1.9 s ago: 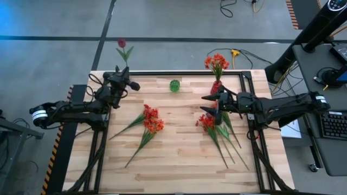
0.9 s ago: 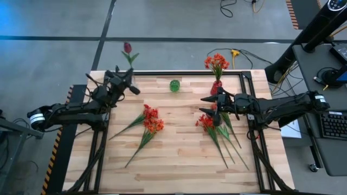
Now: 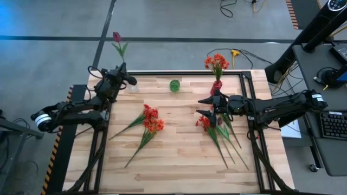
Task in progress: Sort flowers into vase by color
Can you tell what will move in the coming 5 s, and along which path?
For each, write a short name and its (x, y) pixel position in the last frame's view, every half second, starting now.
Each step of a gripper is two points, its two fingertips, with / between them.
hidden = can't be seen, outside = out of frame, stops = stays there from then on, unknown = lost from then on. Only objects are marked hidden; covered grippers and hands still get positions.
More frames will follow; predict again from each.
purple tulip: (121, 54) (124, 58) (129, 65) stops
red flower bunch: (212, 135) (212, 135) (212, 135) (212, 135) (212, 135) (212, 135) (212, 135) (212, 135) (212, 135) (210, 133) (208, 129)
robot's left gripper: (126, 63)/(126, 63) (126, 65)/(126, 65) (127, 66)/(129, 67) (125, 68)/(129, 69) (128, 73)/(131, 75) (134, 81)/(137, 84) (130, 88)/(132, 92) (132, 84)/(135, 87) (134, 82)/(137, 86) stops
robot's right gripper: (196, 110)/(198, 102) (196, 110)/(198, 102) (196, 110)/(198, 102) (196, 110)/(198, 102) (196, 111)/(198, 105) (200, 114)/(205, 109) (211, 134)/(217, 130) (207, 140)/(213, 135) (208, 140)/(214, 136) (211, 137)/(211, 137) (208, 130)/(208, 130)

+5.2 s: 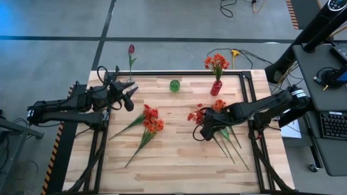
red flower bunch: (207, 127) (190, 127) (185, 115) (182, 89) (176, 71) (175, 69) (174, 70) (174, 70) (175, 71) (174, 74) (174, 77)
robot's left gripper: (135, 83)/(138, 87) (137, 91)/(139, 95) (136, 95)/(138, 100) stops
robot's right gripper: (207, 129)/(207, 129) (186, 131)/(186, 131) (177, 114)/(177, 114) (174, 85)/(175, 85) (173, 71)/(173, 71) (173, 70)/(173, 70) (173, 70)/(173, 70) (173, 71)/(173, 71) (173, 71)/(174, 71) (172, 74)/(176, 71) (172, 79)/(178, 74)

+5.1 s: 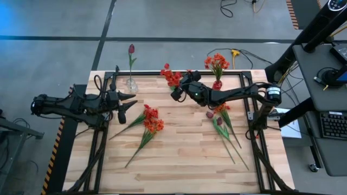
robot's left gripper: (136, 96)/(137, 101) (138, 98)/(139, 102) (143, 110)/(144, 114) (133, 122)/(135, 126) (130, 123)/(135, 129) (127, 123)/(132, 131) (127, 124)/(132, 131) (126, 124)/(131, 131) (127, 125)/(130, 130) (128, 127)/(129, 127) (128, 125)/(128, 125)
robot's right gripper: (173, 80)/(179, 74) (177, 86)/(185, 78) (190, 99)/(196, 90) (204, 112)/(208, 102) (204, 114)/(208, 103) (205, 115)/(209, 105) (203, 112)/(206, 102) (202, 112)/(206, 101) (203, 113)/(206, 103) (203, 115)/(207, 105) (204, 119)/(207, 108)

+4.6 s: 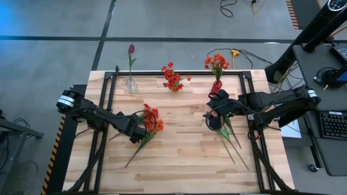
red flower bunch: (138, 120) (139, 120) (139, 120) (139, 120) (139, 119) (140, 117) (144, 119) (149, 124) (155, 133) (165, 139) (170, 134)
robot's left gripper: (129, 127)/(129, 127) (129, 124)/(129, 124) (126, 126)/(128, 128) (127, 126)/(130, 129) (129, 127)/(130, 128) (130, 126)/(130, 126) (132, 121)/(132, 121) (139, 124)/(139, 124) (152, 134)/(152, 134) (164, 135)/(164, 135) (167, 129)/(167, 129)
robot's right gripper: (204, 115)/(207, 105) (204, 119)/(207, 108) (203, 119)/(206, 108) (203, 119)/(206, 109) (203, 119)/(206, 109) (204, 119)/(206, 109) (204, 120)/(206, 109) (201, 121)/(203, 110) (187, 125)/(187, 113) (172, 135)/(170, 122) (168, 139)/(165, 127)

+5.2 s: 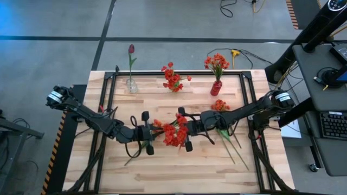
red flower bunch: (171, 132) (171, 130) (170, 129) (176, 113) (188, 96) (193, 89) (192, 85) (191, 82) (190, 79) (190, 77) (190, 76)
robot's left gripper: (167, 129)/(167, 129) (167, 129)/(167, 130) (166, 125)/(167, 130) (156, 117)/(158, 124) (141, 103)/(144, 110) (140, 104)/(144, 111) (142, 103)/(145, 110) stops
robot's right gripper: (167, 138)/(165, 128) (166, 133)/(165, 130) (165, 130)/(165, 130) (172, 113)/(172, 112) (179, 98)/(179, 97) (184, 83)/(184, 83) (182, 80)/(182, 79) (182, 76)/(183, 76) (182, 73)/(182, 73) stops

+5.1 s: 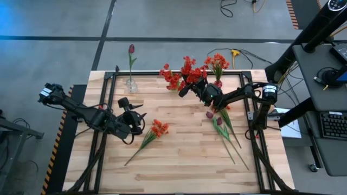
red flower bunch: (190, 76) (190, 75) (190, 75) (190, 75) (189, 76) (188, 77) (183, 77) (180, 78) (179, 81) stops
robot's right gripper: (182, 73)/(182, 73) (182, 72)/(183, 72) (182, 73)/(182, 72) (182, 73)/(182, 73) (182, 73)/(182, 73) (180, 75)/(184, 72) (174, 77)/(179, 72) (174, 78)/(179, 73) (174, 81)/(181, 74) (176, 82)/(183, 74) (179, 82)/(186, 74)

